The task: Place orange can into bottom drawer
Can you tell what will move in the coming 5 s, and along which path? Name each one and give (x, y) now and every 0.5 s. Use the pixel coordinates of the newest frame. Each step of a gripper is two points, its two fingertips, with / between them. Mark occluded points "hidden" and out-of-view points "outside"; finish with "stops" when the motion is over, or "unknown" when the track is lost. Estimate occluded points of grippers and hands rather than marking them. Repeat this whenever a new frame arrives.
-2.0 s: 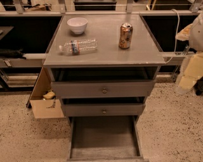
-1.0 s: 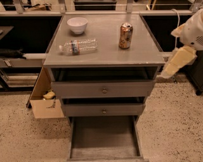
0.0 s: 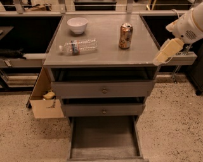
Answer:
orange can: (126, 36) (126, 36) (126, 36) (126, 36) (126, 36) (126, 36) (126, 36) (124, 36) (125, 35) (127, 34) (128, 32)
robot gripper: (156, 63)/(166, 28) (147, 58)/(160, 25) (136, 51)/(150, 22) (127, 46)/(142, 20) (123, 45)/(138, 20) (120, 41)/(134, 19) (116, 37)/(128, 18) (117, 36)/(125, 22) (118, 35)/(125, 22) (120, 34)/(126, 21) (122, 33)/(128, 20)

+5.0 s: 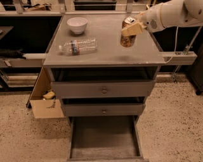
orange can: (128, 32) (126, 41) (123, 50) (123, 61) (125, 76) (126, 100) (126, 106) (127, 122) (123, 132) (117, 138) (111, 143)
robot gripper: (122, 33)/(128, 20) (120, 42)/(125, 28) (117, 52)/(122, 37) (116, 64)/(121, 48) (118, 80)/(122, 64) (119, 103)/(122, 88) (119, 110)/(122, 94) (120, 126)/(122, 112) (117, 135)/(118, 123) (111, 141)/(112, 129) (106, 147)/(106, 135)

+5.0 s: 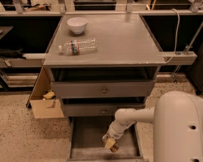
orange can: (111, 143) (109, 143) (106, 143) (104, 143) (103, 142) (102, 141) (101, 140) (101, 139) (101, 138) stops
robot gripper: (106, 147)/(106, 135) (104, 148)/(105, 135) (101, 148)/(102, 135) (99, 147)/(101, 135) (98, 147)/(99, 135) (98, 146)/(98, 135) (97, 146)/(98, 134) (97, 145)/(98, 133) (98, 144)/(99, 132) stops

